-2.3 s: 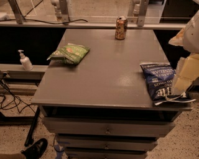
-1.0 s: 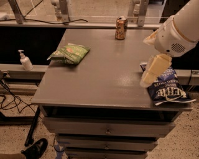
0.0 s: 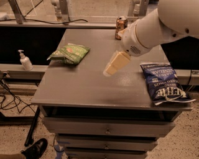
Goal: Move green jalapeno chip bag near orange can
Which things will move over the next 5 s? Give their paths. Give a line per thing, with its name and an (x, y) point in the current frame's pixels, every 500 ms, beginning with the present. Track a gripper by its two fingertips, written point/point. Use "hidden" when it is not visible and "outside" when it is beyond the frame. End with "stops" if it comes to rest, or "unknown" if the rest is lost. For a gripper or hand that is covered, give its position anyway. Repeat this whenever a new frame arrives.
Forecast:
green jalapeno chip bag: (70, 54) (70, 54) (70, 54) (70, 54) (70, 54) (70, 54) (69, 53) (72, 52) (84, 51) (101, 51) (118, 50)
robot gripper: (106, 75)/(118, 34) (105, 73)/(119, 33) (98, 76)/(113, 39) (83, 74)/(101, 43) (72, 71)/(91, 45) (64, 68)/(82, 47) (63, 62)/(75, 52) (72, 56)/(77, 51) (87, 53)/(90, 50) (105, 51)/(108, 47) (123, 48)/(125, 45)

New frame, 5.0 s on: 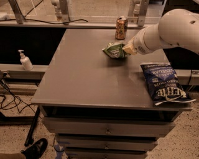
green jalapeno chip bag: (118, 50) (118, 50) (120, 48) (131, 41) (139, 37) (143, 34) (141, 33) (138, 33) (130, 34) (126, 35) (125, 36)
orange can: (121, 28) (121, 28) (121, 28) (121, 28) (121, 28) (121, 28) (121, 28) (121, 28) (119, 27) (117, 27) (117, 27)
robot gripper: (123, 48)/(125, 45) (124, 48)/(126, 45) (126, 46)/(128, 43) (137, 39)/(139, 36) (144, 33)/(146, 31) (147, 30)/(149, 28) (144, 31)/(146, 29) (139, 33)/(141, 31) (132, 35)/(133, 32) (127, 37)/(129, 33) (126, 38)/(129, 34)

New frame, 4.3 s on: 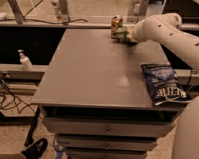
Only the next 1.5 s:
robot gripper: (127, 36)/(129, 33) (126, 37)/(129, 34) (125, 43)/(132, 30) (124, 48)/(134, 26)

